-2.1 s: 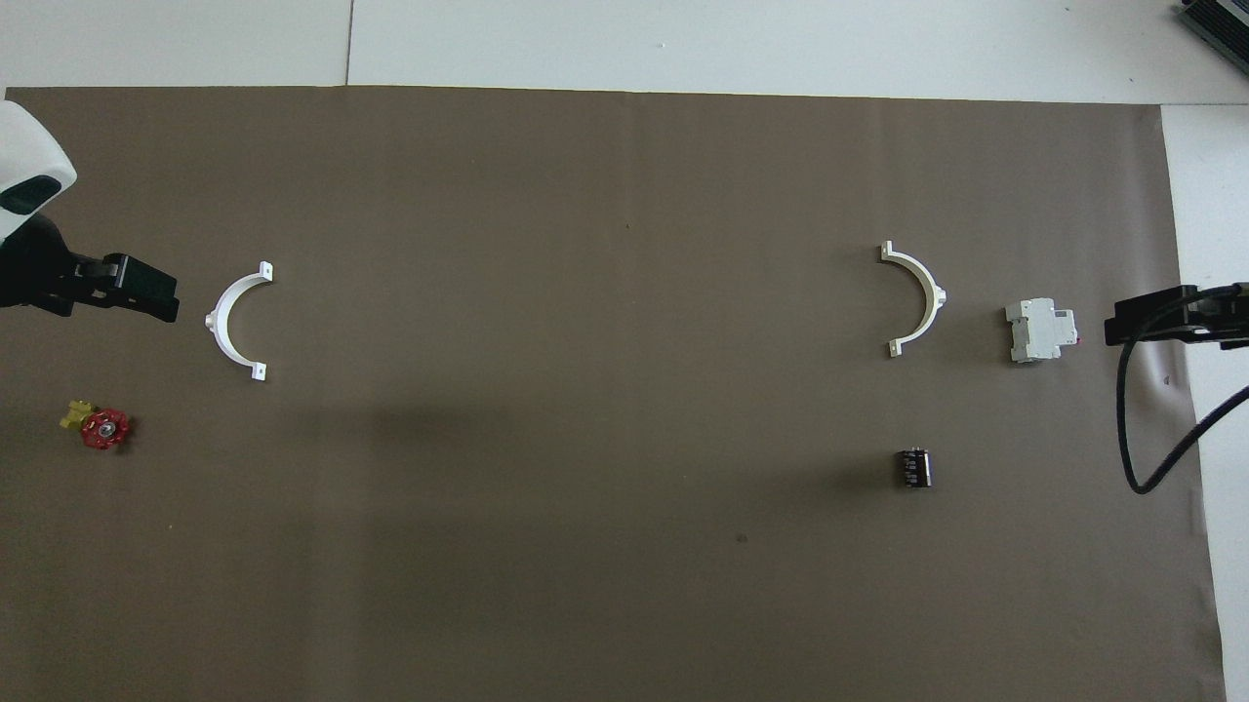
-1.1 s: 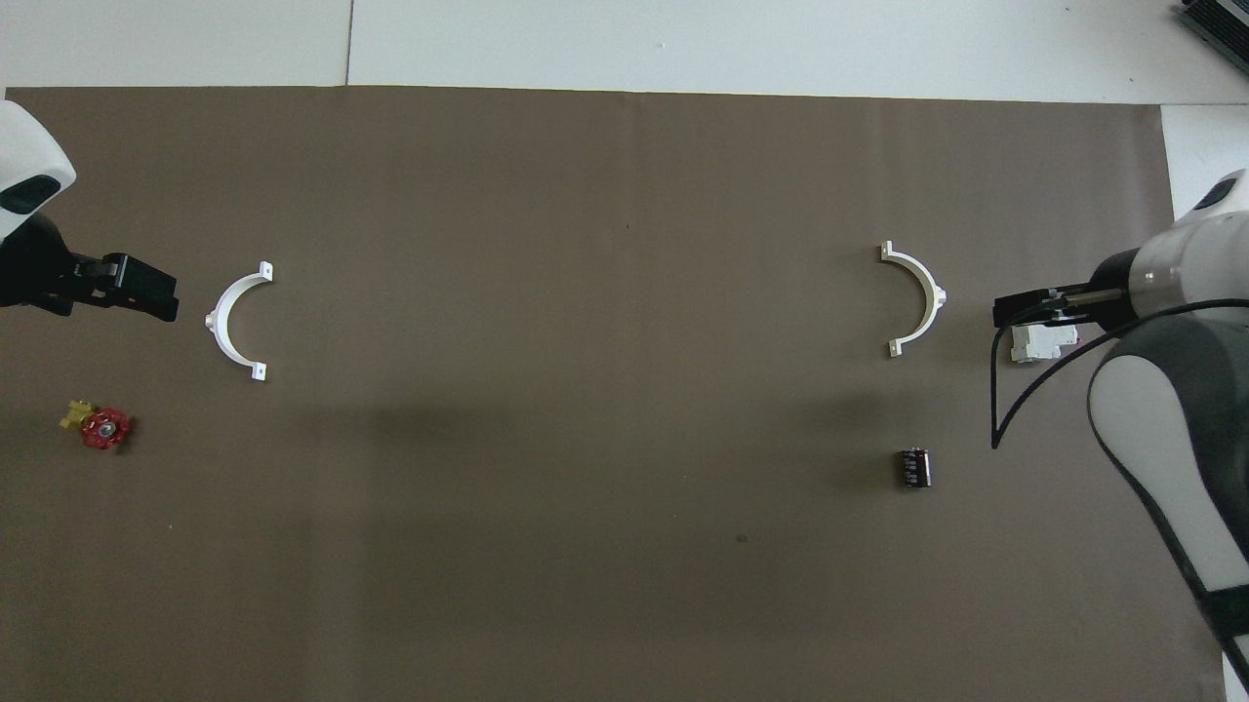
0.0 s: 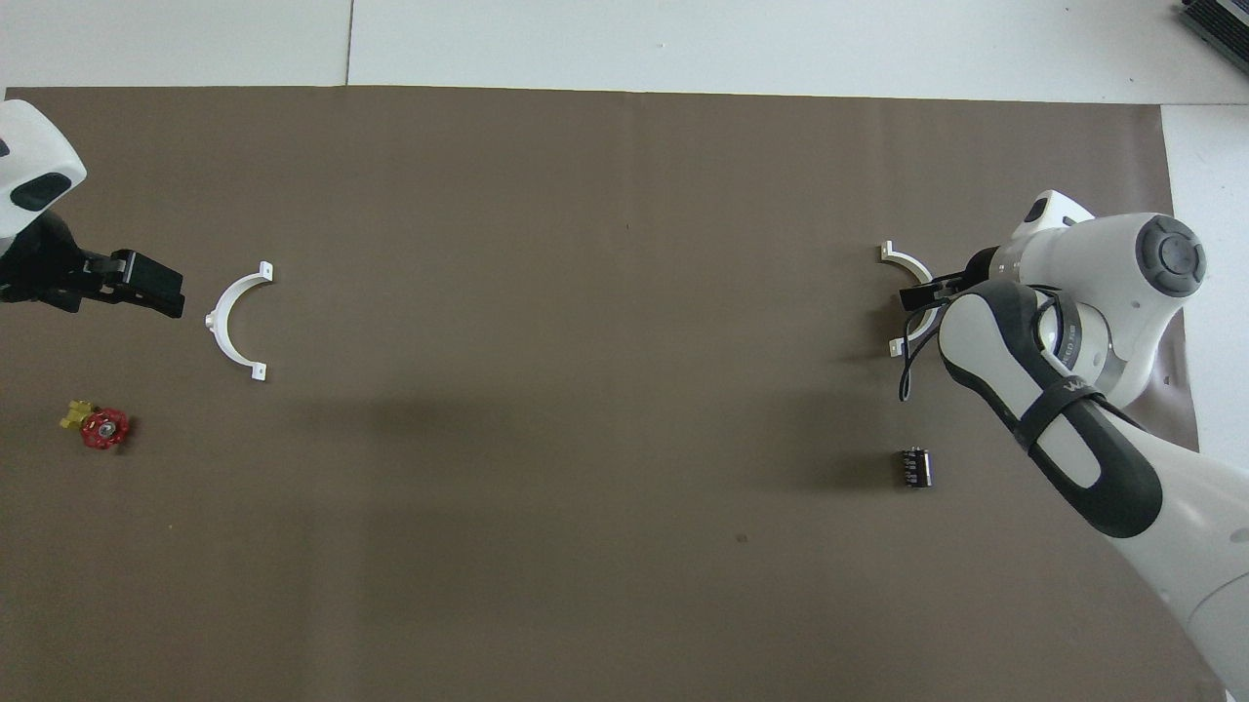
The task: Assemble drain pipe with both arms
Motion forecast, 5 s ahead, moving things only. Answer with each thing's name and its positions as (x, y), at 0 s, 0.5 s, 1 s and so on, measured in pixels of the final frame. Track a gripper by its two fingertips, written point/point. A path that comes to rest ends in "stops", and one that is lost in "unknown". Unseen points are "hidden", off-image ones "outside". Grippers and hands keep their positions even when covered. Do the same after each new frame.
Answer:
white half-ring pipe clamp: (913, 298) (910, 298) (902, 296) (775, 306) (671, 331) (630, 350) (627, 351) stops
robot's left gripper: (170, 304)/(72, 299) (170, 303)/(71, 299) (168, 301)/(68, 296) (164, 297)/(64, 293) (160, 294)/(58, 289) (159, 294)/(58, 289) (159, 293)/(58, 289) (159, 293)/(58, 289) (159, 286)/(59, 282) (158, 275)/(65, 276) (176, 270)/(91, 273)
robot's right gripper: (960, 282)/(902, 299) (940, 288)/(910, 297) (920, 286)/(908, 290) (801, 286)/(787, 288) (674, 327)/(660, 329) (655, 341)/(641, 344) (653, 339)/(639, 342) (654, 341)/(628, 346) (707, 297)/(638, 307) (900, 257)/(820, 248) (1082, 296)/(992, 285)

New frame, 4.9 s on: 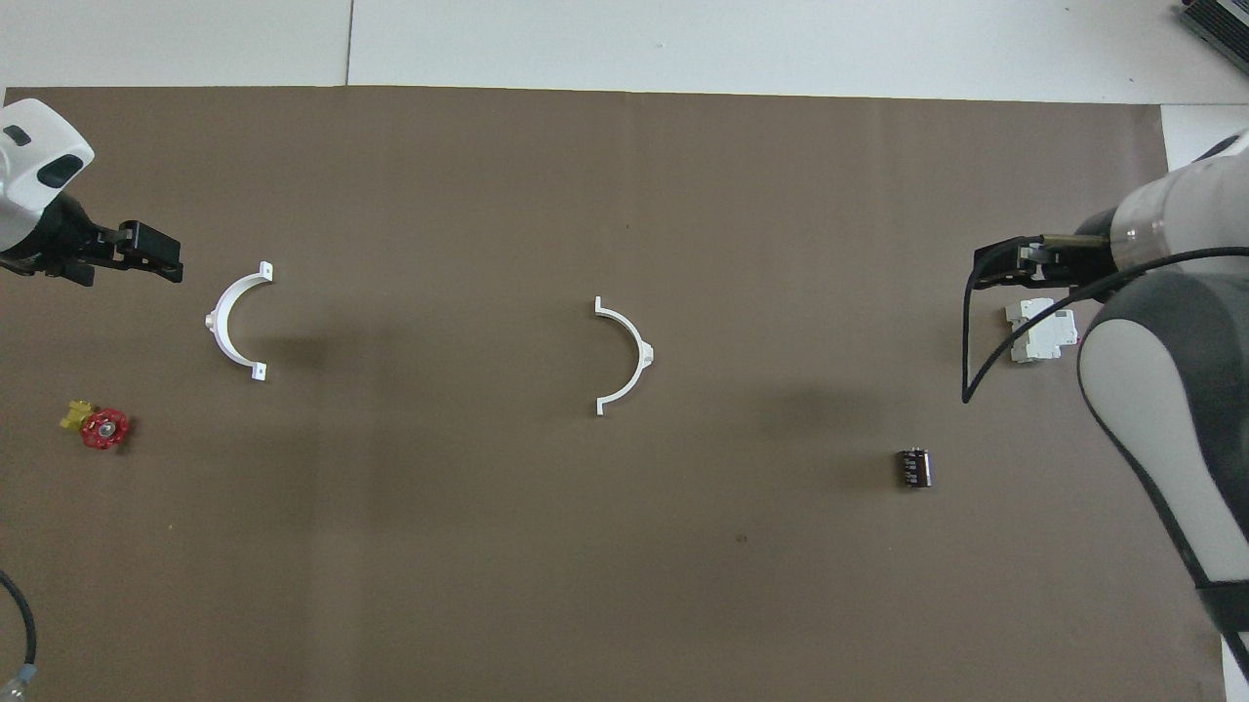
white half-ring pipe clamp: (238, 320) (238, 320) (238, 320) (238, 320) (238, 320) (238, 320) (238, 320) (238, 320) (238, 320) (252, 304) (337, 298)
robot's left gripper: (168, 270)/(83, 274) (216, 273)/(140, 276) (236, 300)/(165, 306) (242, 314)/(173, 325) (248, 315)/(182, 329) (244, 316)/(189, 328) (241, 313)/(187, 320) (242, 303)/(188, 309) (240, 304)/(198, 309) (230, 302)/(215, 304) (314, 299)/(299, 301)
robot's right gripper: (1059, 289)/(971, 277) (1188, 336)/(1087, 328) (1185, 335)/(1083, 333) (1192, 334)/(1088, 334) stops

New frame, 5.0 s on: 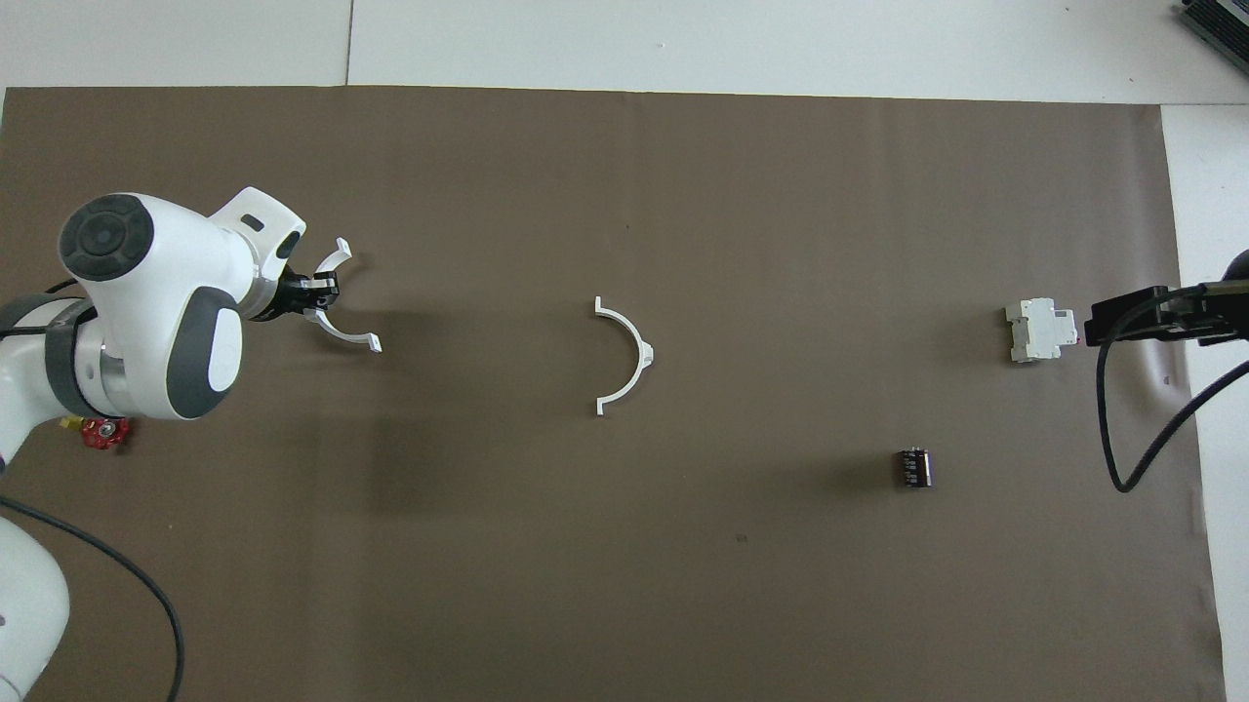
white half-ring pipe clamp: (338, 298) (421, 315) (484, 324) (517, 333) (549, 347) (558, 351) (559, 351) (567, 355) stops
robot's left gripper: (316, 299)/(301, 302) (402, 307)/(387, 308) (472, 314)/(457, 313) (500, 322)/(485, 320) (533, 338)/(518, 337) (539, 341)/(524, 340) (538, 341)/(523, 339) (549, 348)/(535, 346) (553, 347)/(538, 346) (558, 347)/(532, 345) (573, 347)/(516, 342)

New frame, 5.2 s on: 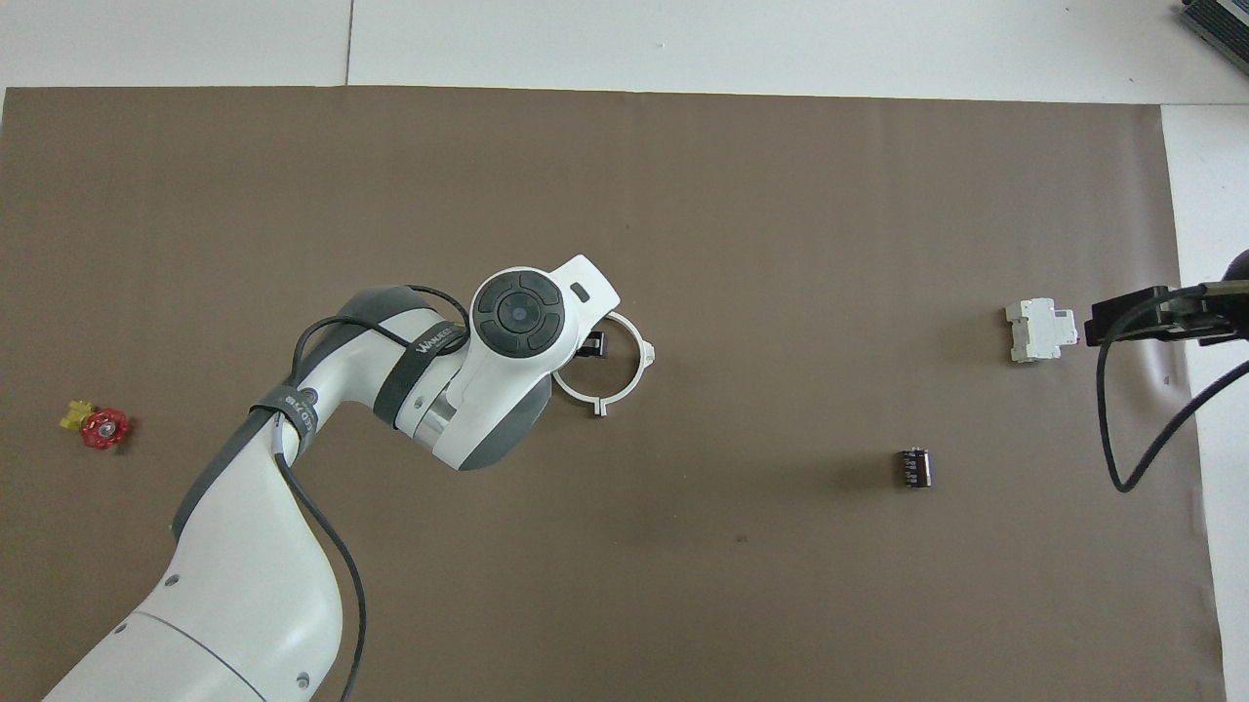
robot's left gripper: (577, 344)/(510, 339) (515, 320)/(443, 316) (396, 304)/(316, 296) (270, 292)/(179, 284) (144, 307)/(50, 295) (125, 313)/(28, 300) (155, 327)/(52, 321) (114, 351)/(5, 347) (117, 350)/(8, 347) (114, 349)/(5, 346) (157, 358)/(49, 348)

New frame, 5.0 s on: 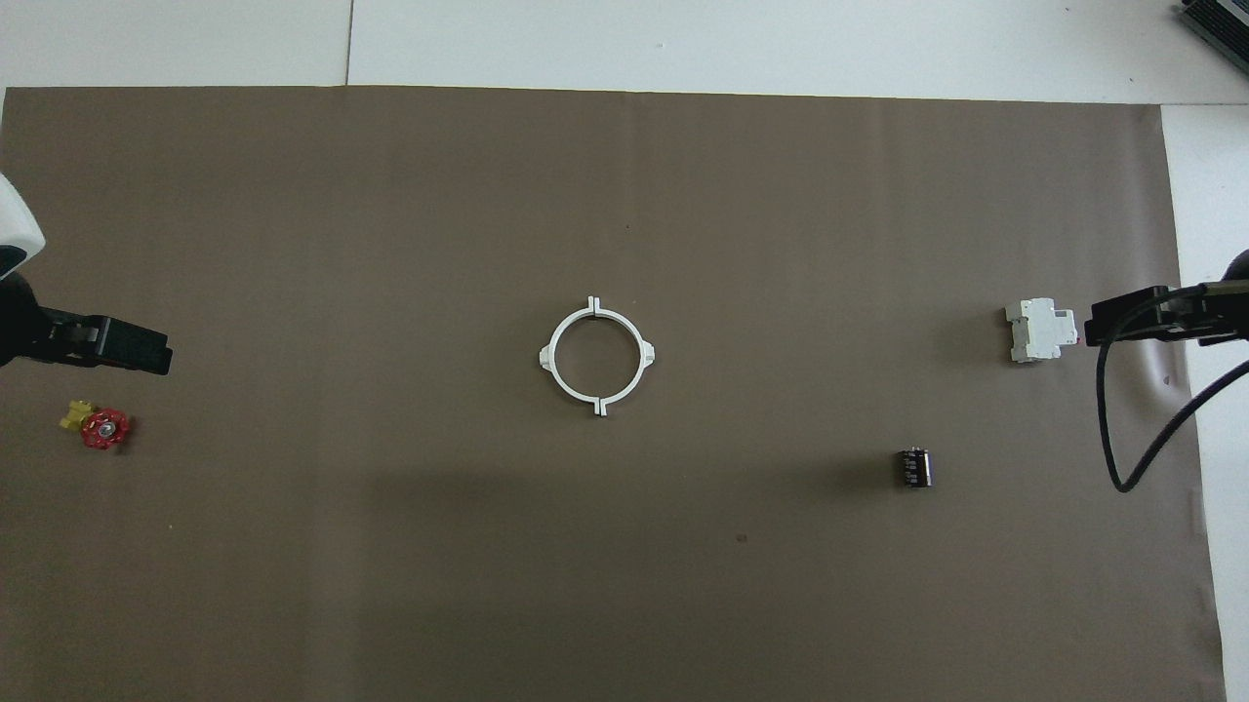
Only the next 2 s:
robot's left gripper: (157, 358)/(48, 348) (141, 356)/(30, 347) (136, 353)/(25, 345) stops

